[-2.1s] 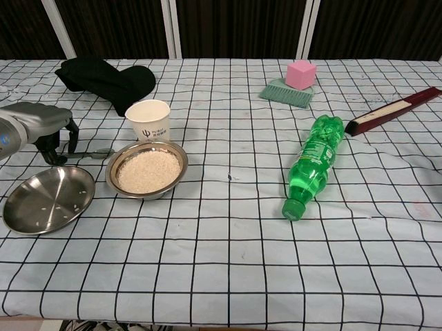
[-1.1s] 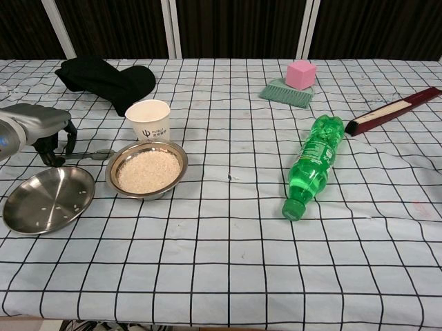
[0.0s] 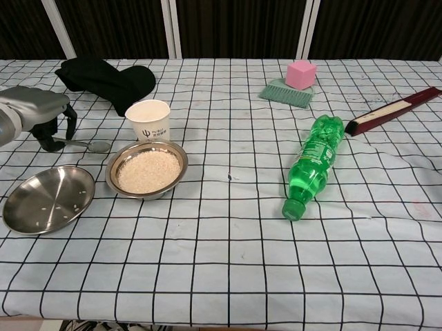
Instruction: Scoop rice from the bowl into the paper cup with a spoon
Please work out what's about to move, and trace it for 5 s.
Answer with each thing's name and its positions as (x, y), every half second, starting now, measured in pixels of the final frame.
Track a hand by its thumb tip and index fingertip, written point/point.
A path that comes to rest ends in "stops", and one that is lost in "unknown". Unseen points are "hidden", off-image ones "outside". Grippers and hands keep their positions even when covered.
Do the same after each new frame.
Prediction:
metal spoon: (85, 145) (83, 126) (92, 119) (106, 128) (118, 139) (121, 147) (125, 149) (129, 151) (132, 153) (133, 161) (132, 165)
left robot hand: (61, 146)/(68, 139) (59, 124)/(67, 117) (66, 110)/(77, 104) (81, 112)/(93, 109) (98, 119)/(110, 117) (105, 129)/(118, 125) (111, 132)/(124, 128) (116, 133)/(128, 129) (119, 135)/(131, 131) (118, 145)/(131, 140) (116, 150)/(129, 145)

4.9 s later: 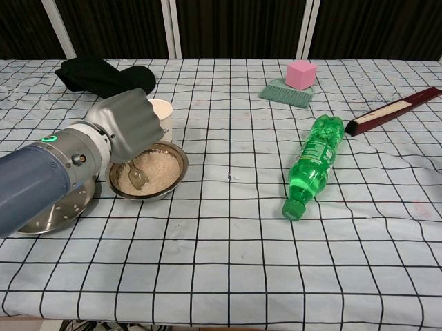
metal spoon: (131, 165) (134, 167) (134, 168) (133, 167) (133, 167) (136, 168) (137, 168) (139, 166) (137, 161) (131, 147) (128, 112)
left robot hand: (116, 150)/(128, 145) (118, 153)/(130, 148) (117, 154)/(129, 149) (113, 155)/(126, 149) (111, 158)/(124, 149) (114, 160)/(127, 152) (113, 162)/(126, 152) (108, 164)/(121, 151) (103, 160)/(117, 147) (96, 144)/(111, 132) (91, 109)/(107, 97)

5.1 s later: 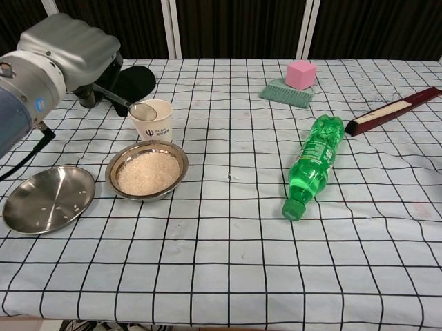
metal spoon: (127, 104) (118, 87) (117, 88) (123, 92) (132, 95) (149, 98) (158, 97) (158, 95) (153, 88) (124, 80) (78, 122)
left robot hand: (90, 101)/(106, 90) (82, 83)/(98, 73) (84, 82)/(99, 73) (93, 84)/(106, 75) (105, 84)/(118, 76) (135, 84)/(146, 77) (149, 81)/(161, 77) (150, 79)/(162, 75) (144, 70)/(156, 66) (104, 61)/(120, 54) (50, 104)/(68, 96)

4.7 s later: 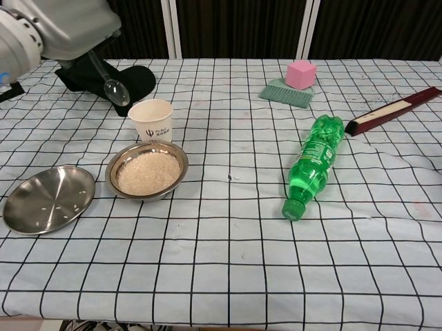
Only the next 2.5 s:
metal spoon: (107, 78) (59, 151) (36, 177) (29, 195) (26, 203) (26, 203)
left robot hand: (80, 59)/(98, 50) (31, 134)/(48, 127) (10, 163)/(25, 156) (8, 178)/(21, 165) (3, 179)/(24, 152) outside

